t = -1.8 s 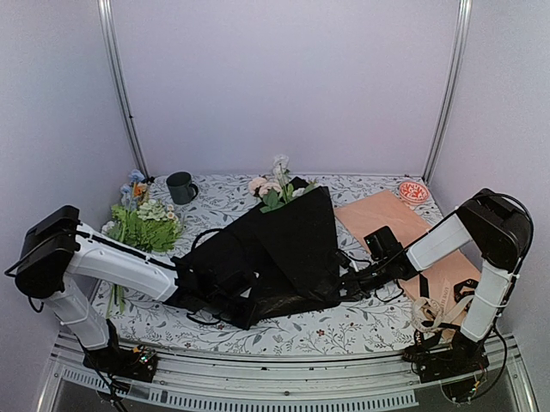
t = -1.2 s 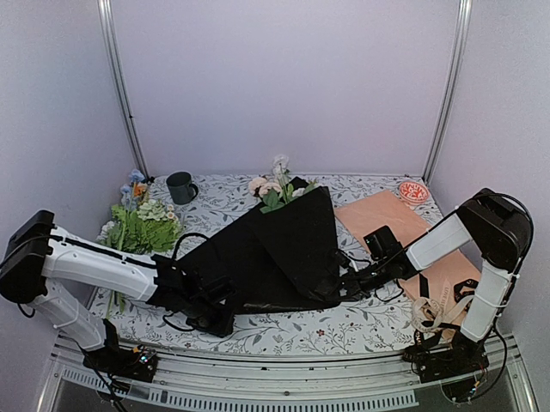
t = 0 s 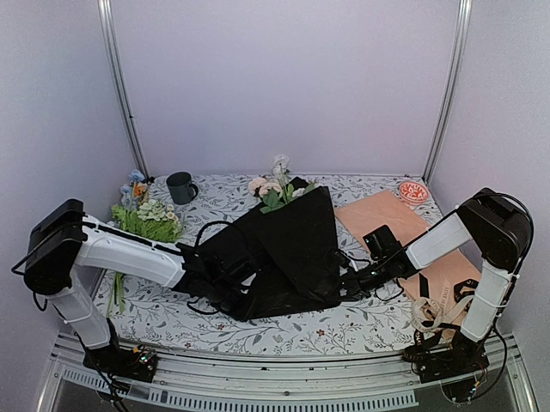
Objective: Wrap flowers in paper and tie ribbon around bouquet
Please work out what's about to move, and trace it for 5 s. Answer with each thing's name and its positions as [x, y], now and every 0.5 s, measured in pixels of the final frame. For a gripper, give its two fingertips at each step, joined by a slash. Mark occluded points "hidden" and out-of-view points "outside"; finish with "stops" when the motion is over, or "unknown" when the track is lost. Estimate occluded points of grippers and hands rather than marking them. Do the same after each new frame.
black wrapping paper: [271, 259] [271, 259] [271, 259] [271, 259] [274, 258] [278, 256] [296, 246] [307, 245] [305, 247] [290, 249] [287, 246]
robot's left gripper: [250, 316]/[253, 317] [238, 321]/[241, 322] [194, 284]/[215, 285] [167, 269]/[190, 260] [202, 263]/[216, 255] [227, 265]/[228, 264] [264, 223]/[264, 223] [311, 213]/[311, 213] [313, 234]/[313, 234] [245, 253]/[254, 252] [277, 207]/[290, 209]

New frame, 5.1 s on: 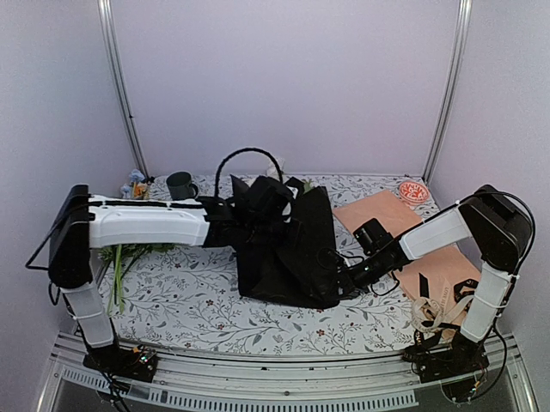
black wrapping paper: [287, 245] [268, 257] [265, 259] [265, 261] [264, 260] [256, 261] [254, 262] [252, 263] [252, 263] [256, 260] [268, 254]
pink and white flowers: [284, 210] [283, 210] [280, 211] [280, 211] [280, 211] [277, 213] [276, 215] stops
robot's left gripper: [295, 232]/[306, 235] [294, 281]/[302, 285] [291, 287]/[298, 289] [291, 286]/[298, 289] [249, 279]/[267, 281] [229, 331]/[253, 320] [238, 334]/[256, 319] [226, 329]/[242, 317] [218, 320]/[232, 312] [224, 315]/[224, 315] [253, 299]/[253, 299]
robot's right gripper: [328, 300]/[328, 300] [328, 300]/[328, 300] [326, 292]/[326, 292] [305, 300]/[305, 300] [302, 301]/[302, 301] [287, 308]/[287, 308] [281, 312]/[281, 312] [280, 312]/[281, 313] [280, 313]/[281, 313] [281, 314]/[281, 314] [281, 318]/[282, 318]

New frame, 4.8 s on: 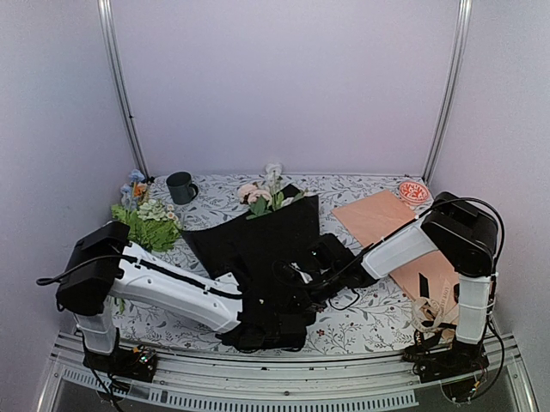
black wrapping paper: [262, 256] [278, 252] [277, 257] [258, 262] [252, 265] [253, 264] [254, 262] [255, 261] [260, 258] [274, 253] [285, 250]
robot's left gripper: [239, 305]/[239, 305] [274, 293]/[274, 293] [260, 302]/[260, 302] [239, 328]/[261, 317] [229, 330]/[259, 317] [248, 323]/[274, 301] [254, 320]/[273, 304] [234, 321]/[249, 312] [242, 316]/[242, 316] [271, 302]/[271, 302] [295, 295]/[295, 295]

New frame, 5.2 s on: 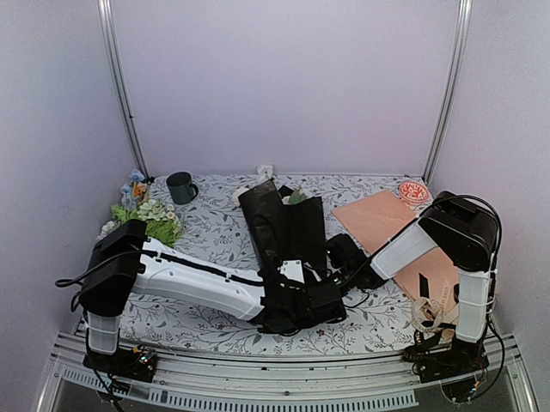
black wrapping paper: [288, 249] [293, 251] [301, 257] [302, 257] [301, 257] [299, 261] [299, 261] [300, 261] [301, 261] stops
robot's left gripper: [298, 298]/[298, 298] [308, 303]/[308, 303] [310, 312]/[310, 312] [311, 311]/[311, 311] [310, 312]/[310, 312] [298, 311]/[305, 320] [320, 303]/[326, 318] [309, 305]/[311, 309] [315, 301]/[324, 322] [323, 303]/[332, 330] [349, 286]/[357, 305]
robot's right gripper: [290, 314]/[291, 314] [303, 310]/[303, 310] [324, 293]/[324, 294] [340, 259]/[347, 271] [329, 251]/[338, 259] [328, 261]/[328, 262] [328, 262]/[328, 262] [327, 260]/[327, 260] [324, 260]/[325, 260] [325, 257]/[325, 257] [325, 253]/[325, 254]

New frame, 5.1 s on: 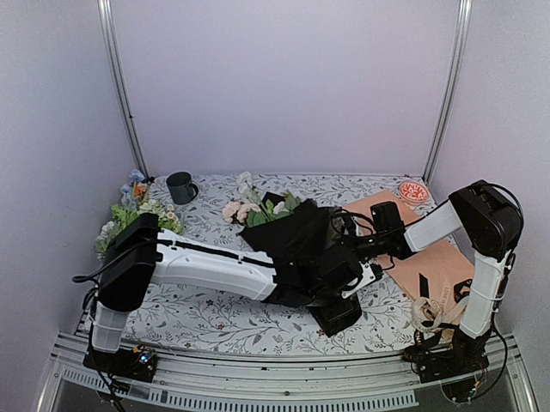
black wrapping paper: [305, 261] [304, 263] [302, 265] [301, 267] [295, 265] [290, 262] stops
cream printed ribbon: [438, 312] [438, 312] [438, 312] [438, 312] [438, 312] [438, 312] [438, 312] [438, 312] [438, 312] [424, 265] [409, 214]
black printed ribbon: [452, 304] [452, 304] [452, 304] [452, 304] [452, 304] [452, 304] [452, 304] [452, 304] [452, 304] [441, 295] [429, 286]
thin beige ribbon: [464, 307] [464, 307] [464, 307] [464, 307] [464, 307] [464, 307] [464, 307] [464, 307] [464, 307] [437, 288] [407, 268]
robot's left gripper: [345, 286]/[354, 306] [343, 306]/[350, 325] [342, 312]/[347, 330] [327, 318]/[332, 339] [298, 302]/[305, 332] [273, 253]/[289, 268] [299, 279]/[312, 296] [299, 283]/[312, 299] stops
robot's right gripper: [325, 253]/[325, 254] [325, 253]/[331, 258] [334, 255]/[353, 264] [330, 272]/[330, 272] [323, 273]/[323, 273] [316, 267]/[316, 267] [313, 267]/[315, 269] [349, 234]/[362, 240] [400, 303]/[421, 305] [404, 312]/[405, 312] [407, 98]/[407, 99]

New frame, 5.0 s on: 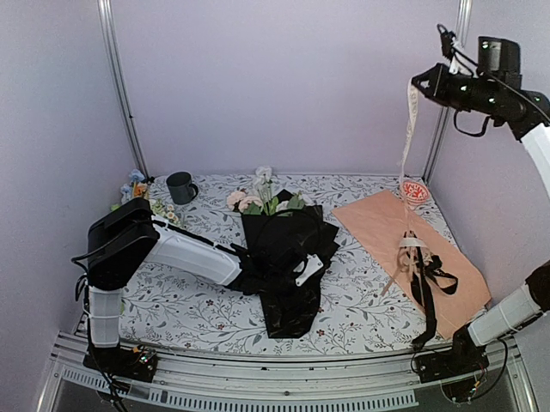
cream printed ribbon: [407, 210] [443, 210] [480, 210] [419, 248] [407, 229] [400, 214] [397, 211] [375, 240] [368, 247] [390, 201] [423, 131]
black printed ribbon: [428, 285] [425, 298] [422, 312] [419, 318] [401, 293] [388, 276] [388, 276] [388, 276] [388, 276] [390, 269] [394, 256]
thin beige ribbon: [405, 266] [394, 277] [383, 287] [380, 290] [372, 279] [367, 271] [367, 271] [367, 271] [367, 271] [370, 266] [375, 259]
robot's right gripper: [411, 83]/[412, 83] outside outside [374, 102]/[374, 102] outside [406, 81]/[407, 81] [399, 92]/[399, 92] [366, 169]/[394, 167] [386, 249]/[406, 250] [393, 278]/[394, 278] [467, 52]/[468, 52]

